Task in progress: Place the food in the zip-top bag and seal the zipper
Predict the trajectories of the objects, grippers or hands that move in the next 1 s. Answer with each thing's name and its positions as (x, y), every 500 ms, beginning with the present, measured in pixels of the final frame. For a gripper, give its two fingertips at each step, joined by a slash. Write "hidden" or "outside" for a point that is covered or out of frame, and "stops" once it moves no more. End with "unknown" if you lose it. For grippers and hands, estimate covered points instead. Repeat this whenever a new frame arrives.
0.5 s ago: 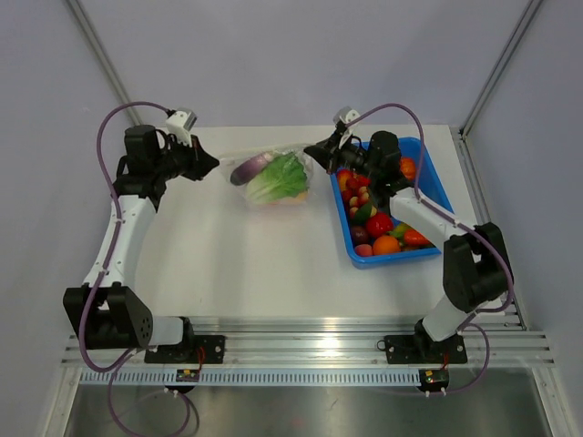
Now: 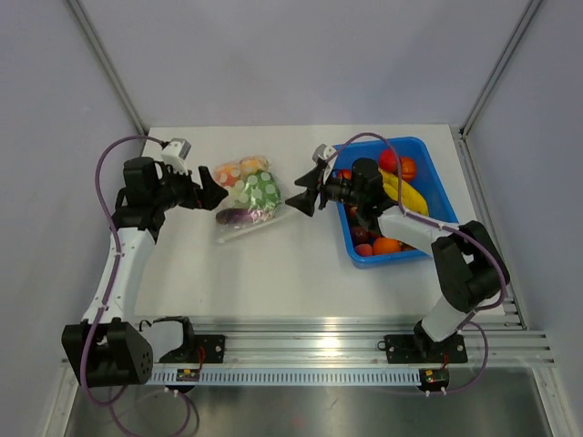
robot's left gripper: (200, 186)/(226, 191) (182, 184)/(211, 183) (174, 200)/(204, 193)
robot's right gripper: (287, 200)/(295, 182) (319, 158)/(348, 149) (372, 191)/(406, 194)

